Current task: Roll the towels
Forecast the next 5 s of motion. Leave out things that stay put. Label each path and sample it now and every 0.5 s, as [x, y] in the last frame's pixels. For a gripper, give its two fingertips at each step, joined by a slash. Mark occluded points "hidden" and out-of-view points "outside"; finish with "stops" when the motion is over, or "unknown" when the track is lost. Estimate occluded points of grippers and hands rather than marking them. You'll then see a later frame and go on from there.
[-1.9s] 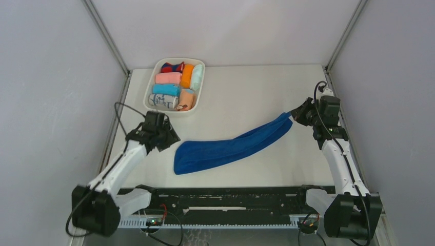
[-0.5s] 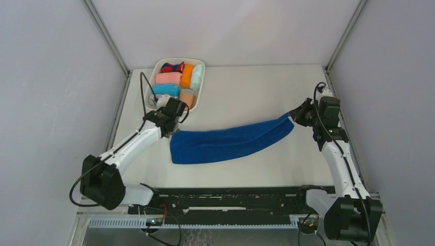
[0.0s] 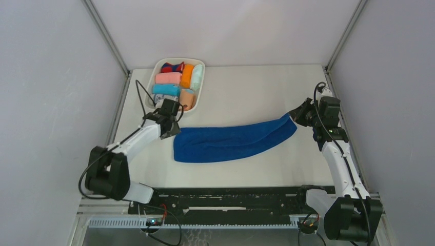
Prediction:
blue towel: [231, 143] [231, 143] [230, 142] [231, 144] [232, 145] [232, 144] [233, 125] [233, 104] [228, 112] [223, 121] [217, 131]
robot's left gripper: [167, 135]/[175, 133] [173, 137]/[179, 135] [170, 136]/[170, 136] [169, 152]/[174, 151] [166, 142]/[174, 138] [173, 136]/[181, 134] [176, 125]/[176, 125] [153, 83]/[153, 83] [174, 150]/[174, 150] [165, 129]/[165, 129] [131, 118]/[131, 118]
robot's right gripper: [290, 112]/[290, 112] [290, 112]/[290, 113] [290, 112]/[290, 113] [290, 112]/[291, 112] [290, 112]/[290, 112] [290, 113]/[290, 113] [291, 110]/[291, 110] [310, 77]/[311, 77] [297, 132]/[297, 133] [304, 119]/[304, 119] [314, 104]/[315, 104]

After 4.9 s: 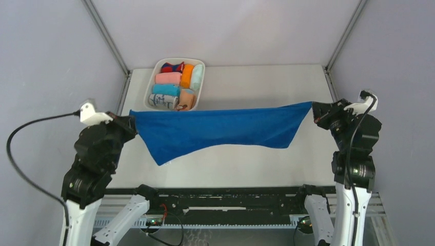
blue towel: [217, 129] [221, 149] [230, 149] [231, 147] [231, 147] [232, 147] [233, 151] [235, 159] stops
robot's left gripper: [133, 114]/[133, 114] [137, 136]/[137, 136] [165, 127]/[165, 127] [167, 124]/[173, 121] [170, 126]/[180, 121] [178, 159]/[188, 154] [178, 167]/[187, 160] [167, 163]/[178, 154] [166, 139]/[174, 133] [173, 132]/[174, 132] [164, 128]/[165, 128]
robot's right gripper: [315, 102]/[315, 102] [315, 115]/[315, 115] [298, 121]/[299, 121] [292, 112]/[294, 113] [286, 111]/[294, 116] [278, 143]/[288, 150] [281, 152]/[291, 163] [279, 147]/[290, 157] [263, 132]/[274, 137] [247, 133]/[256, 135] [238, 133]/[246, 136]

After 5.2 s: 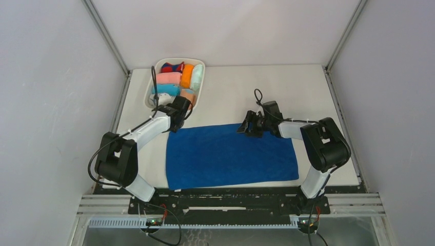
blue towel: [231, 156] [231, 156] [231, 156] [232, 155] [232, 155] [232, 155] [233, 155] [236, 157] [239, 158] stops
robot's left gripper: [155, 128]/[161, 127] [164, 131]/[171, 129] [167, 135]/[173, 133] [171, 135]/[173, 135] [164, 128]/[165, 128] [163, 129]/[168, 128] [181, 142]/[185, 141] [191, 158]/[197, 157] [174, 142]/[180, 139] stops
robot's right gripper: [237, 132]/[245, 135] [237, 132]/[245, 134] [240, 133]/[248, 136] [242, 134]/[250, 136] [242, 134]/[250, 136] [243, 135]/[251, 137] [245, 136]/[253, 139] [248, 138]/[257, 141] [253, 132]/[263, 134] [272, 127]/[281, 130] [283, 119]/[293, 122]

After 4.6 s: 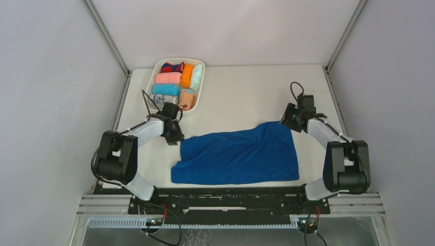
robot's left gripper: [177, 143]/[182, 142] [174, 144]/[180, 141] [169, 140]/[179, 135] [170, 143]/[180, 138] [174, 142]/[182, 139] [177, 140]/[181, 139] [178, 142]/[182, 141] [177, 141]/[181, 140] [177, 137]/[181, 136] [178, 141]/[182, 140] [178, 143]/[182, 142]

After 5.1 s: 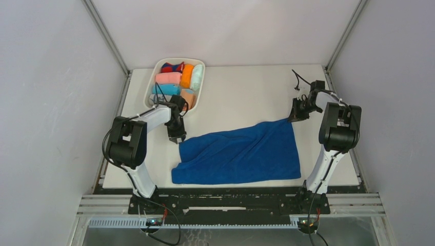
blue towel: [242, 155] [243, 154] [243, 154] [243, 154] [243, 154] [243, 154] [243, 154] [243, 154] [241, 152] [236, 145] [233, 138]
robot's left gripper: [178, 143]/[183, 142] [179, 140]/[185, 139] [178, 144]/[183, 143] [179, 145]/[182, 144] [177, 144]/[181, 143] [176, 142]/[180, 141] [174, 145]/[178, 144] [176, 145]/[179, 144] [179, 144]/[179, 144] [171, 121]/[171, 121] [168, 115]/[168, 115]
robot's right gripper: [288, 121]/[289, 121] [289, 120]/[289, 120] [288, 120]/[289, 120] [288, 120]/[289, 120] [288, 120]/[288, 120] [288, 120]/[288, 120] [288, 120]/[288, 120] [289, 120]/[289, 120] [289, 119]/[289, 119] [289, 112]/[289, 112] [286, 102]/[286, 102]

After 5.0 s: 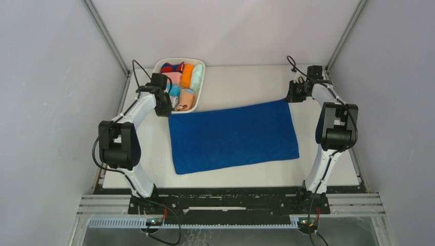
blue towel: [233, 137] [232, 137] [233, 140] [235, 144] stops
robot's left gripper: [168, 115]/[168, 115] [165, 113]/[165, 113] [165, 126]/[165, 126] [167, 142]/[167, 142] [172, 153]/[172, 153] [177, 158]/[177, 158] [177, 159]/[177, 159] [176, 158]/[176, 158] [175, 150]/[175, 150] stops
robot's right gripper: [286, 101]/[286, 101] [286, 103]/[287, 103] [291, 108]/[292, 108] [298, 118]/[298, 118] [299, 129]/[299, 129] [300, 134]/[301, 134] [303, 130]/[313, 134] [293, 131]/[303, 135] [299, 129]/[309, 136] [299, 128]/[307, 138] [294, 130]/[299, 140]

